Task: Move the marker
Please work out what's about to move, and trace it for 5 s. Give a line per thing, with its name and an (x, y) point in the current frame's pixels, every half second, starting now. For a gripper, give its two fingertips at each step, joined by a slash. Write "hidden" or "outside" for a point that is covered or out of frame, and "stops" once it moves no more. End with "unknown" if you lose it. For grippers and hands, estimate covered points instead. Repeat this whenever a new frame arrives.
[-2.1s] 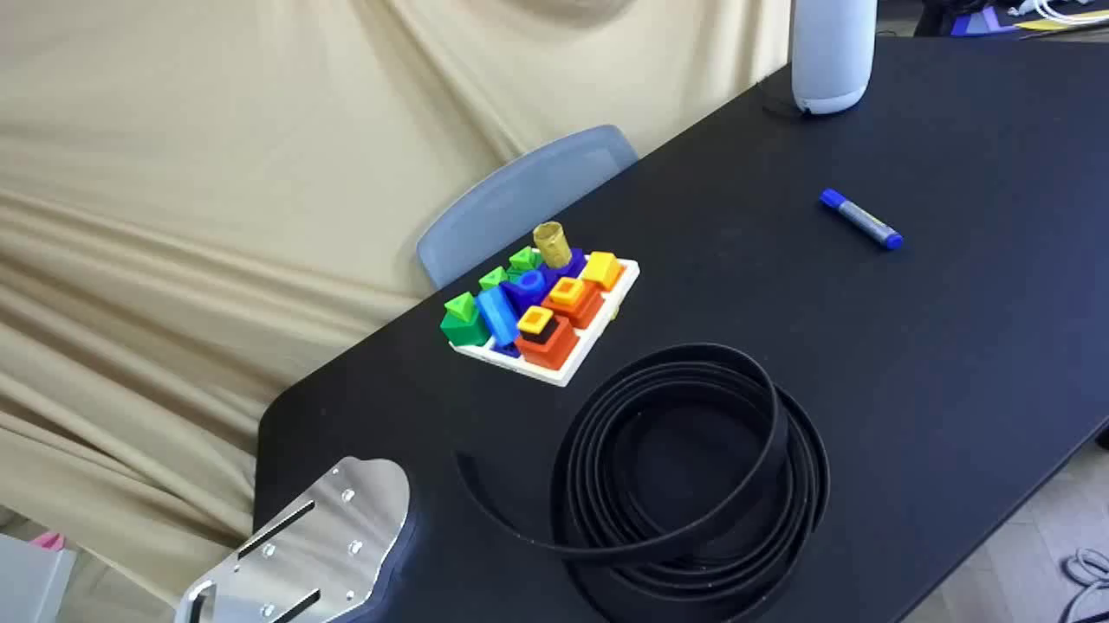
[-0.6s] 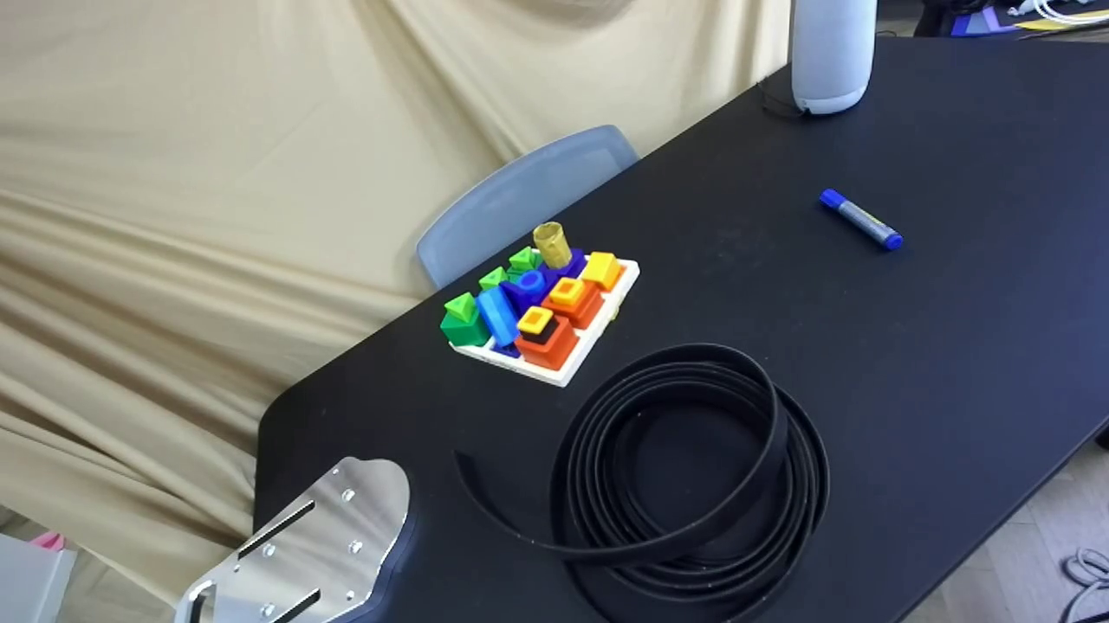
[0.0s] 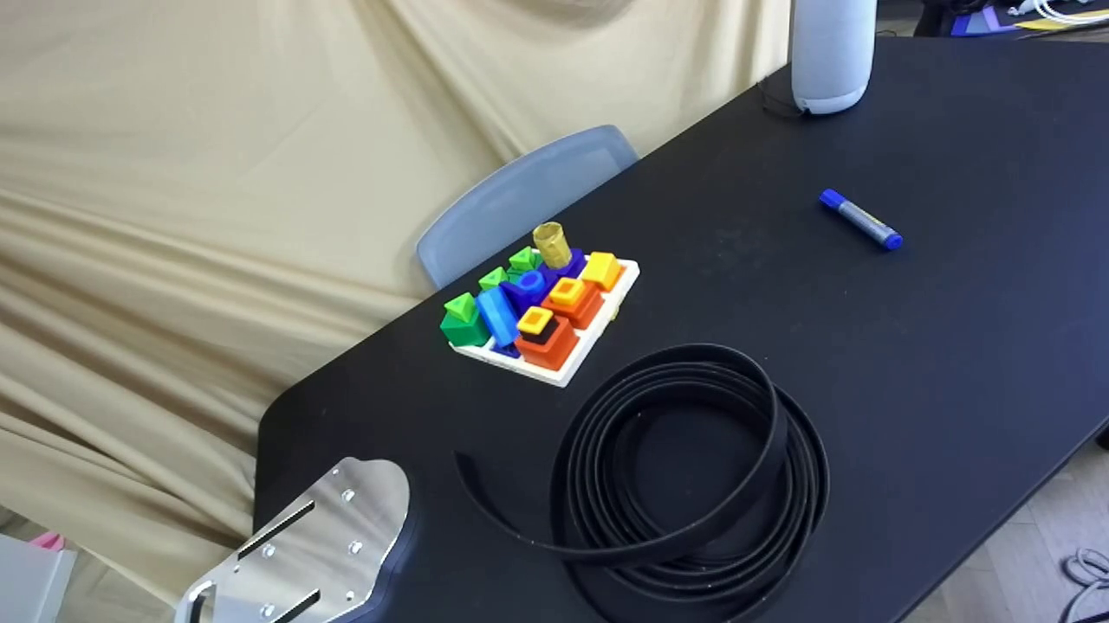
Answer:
gripper: outside outside outside (995, 29)/(908, 63) (921, 115)/(847, 144) (894, 165)/(824, 192) (907, 189)/(836, 215) (899, 206)/(858, 221) (890, 215)/(888, 216) (901, 212)/(886, 217) (921, 202)/(867, 219)

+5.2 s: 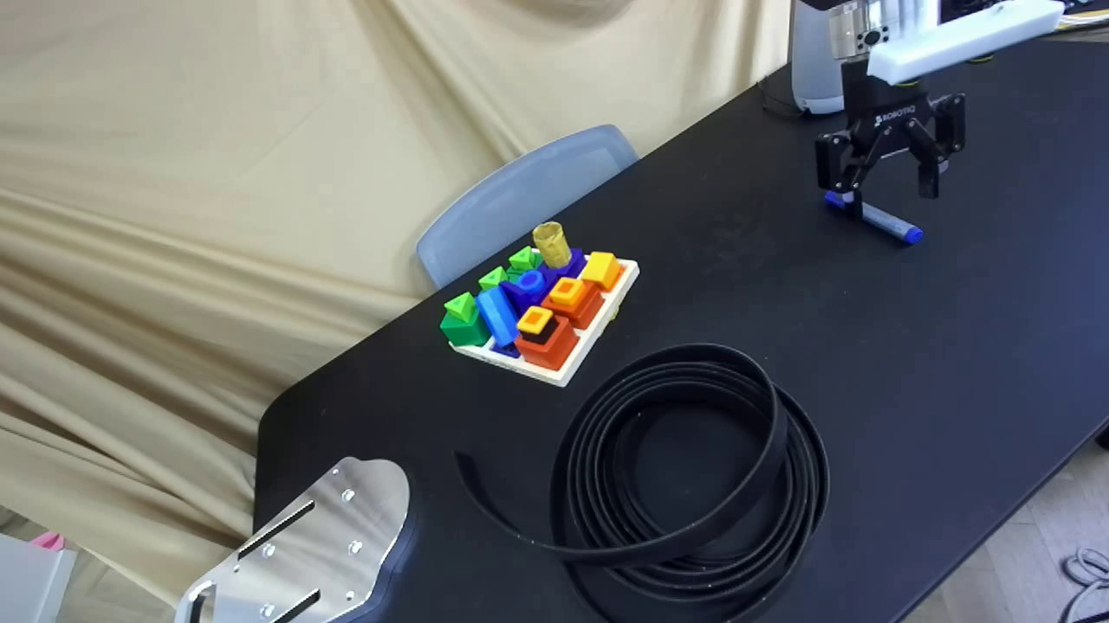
blue-capped marker: (873, 218) (873, 218) (873, 218) (838, 217) (804, 216) (771, 217) (764, 252) (759, 267) stops
gripper: (928, 196)/(860, 219) (932, 199)/(862, 223) (915, 214)/(882, 226) (905, 214)/(889, 219) (851, 199)/(836, 205) (794, 222)/(781, 228) (787, 260)/(776, 267) (794, 256)/(763, 273) (754, 209)/(711, 248) (737, 204)/(693, 244) (738, 204)/(694, 244)

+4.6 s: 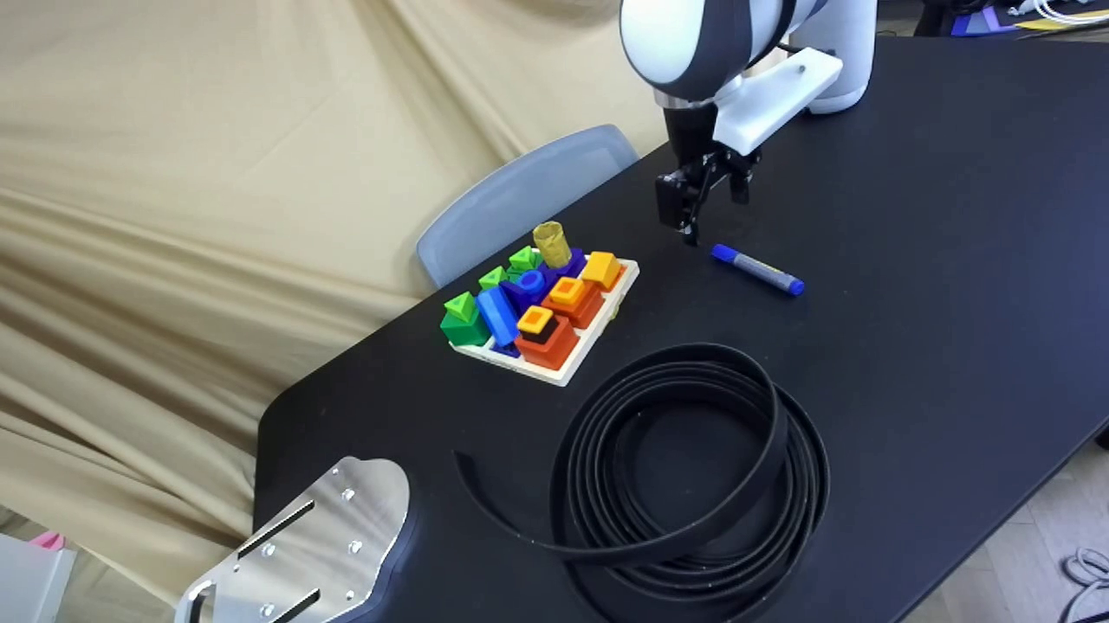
blue-capped marker: (757, 270) (757, 270) (757, 270) (757, 270) (756, 269) (772, 250) (864, 216) (914, 221) (912, 256) stops
gripper: (737, 203)/(694, 243) (738, 205)/(694, 245) (738, 224)/(696, 265) (752, 237)/(712, 276) (752, 258)/(734, 276) (755, 249)/(746, 258) (850, 197)/(839, 208) (918, 204)/(904, 213) (900, 245)/(877, 259) (898, 237)/(845, 268) (889, 201)/(829, 240)

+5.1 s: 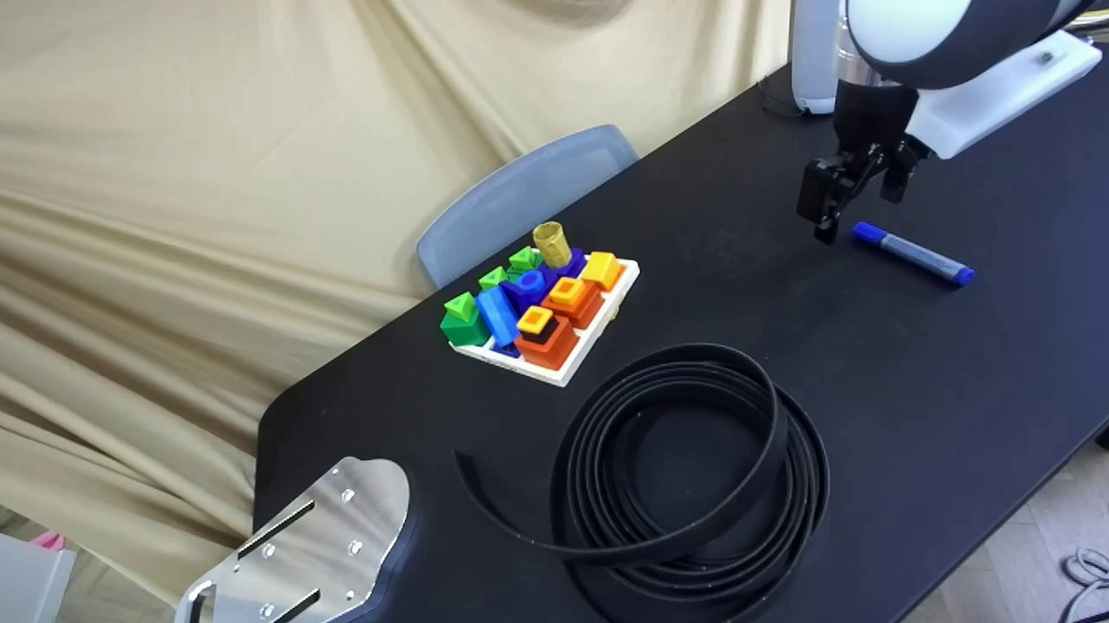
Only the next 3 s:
blue-capped marker: (913, 253) (912, 254) (905, 250) (895, 244) (885, 238) (826, 199) (793, 202)
gripper: (889, 197)/(829, 236) (907, 200)/(848, 239) (921, 227)/(865, 266) (915, 244)/(883, 267) (890, 239)/(877, 247) (823, 195)/(813, 203) (788, 200)/(779, 207)

